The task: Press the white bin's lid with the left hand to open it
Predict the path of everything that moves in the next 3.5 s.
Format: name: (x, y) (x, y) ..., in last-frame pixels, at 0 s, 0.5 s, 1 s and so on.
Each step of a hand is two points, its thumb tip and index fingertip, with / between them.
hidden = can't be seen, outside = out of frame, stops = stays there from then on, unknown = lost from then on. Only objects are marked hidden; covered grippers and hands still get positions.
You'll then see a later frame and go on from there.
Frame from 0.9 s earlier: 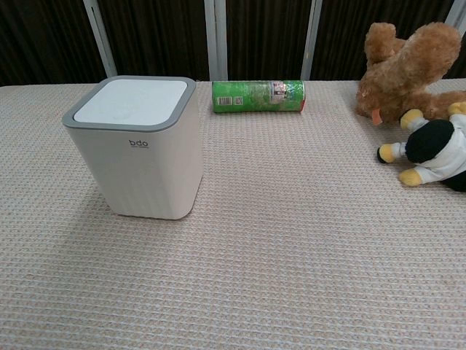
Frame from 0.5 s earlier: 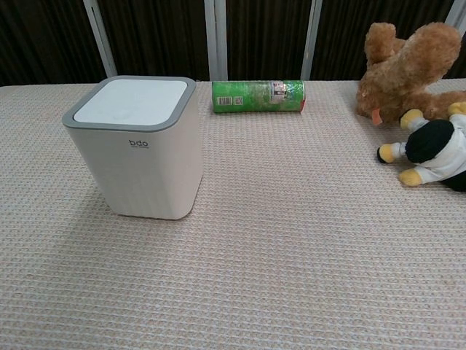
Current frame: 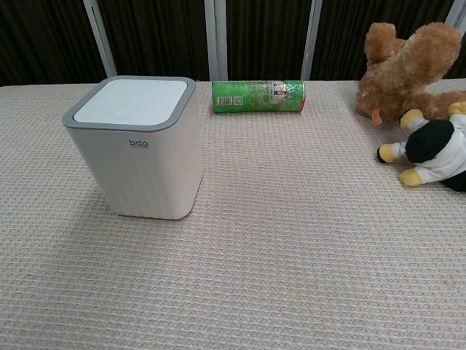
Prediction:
white bin lid: (131, 101) (131, 101) (131, 101) (131, 101) (131, 101) (132, 103) (139, 67) (141, 57)
left robot hand: outside outside (0, 102)/(37, 66) (10, 110)/(68, 77) (44, 126)/(103, 101) (62, 127)/(111, 112) (39, 88)/(62, 72) outside

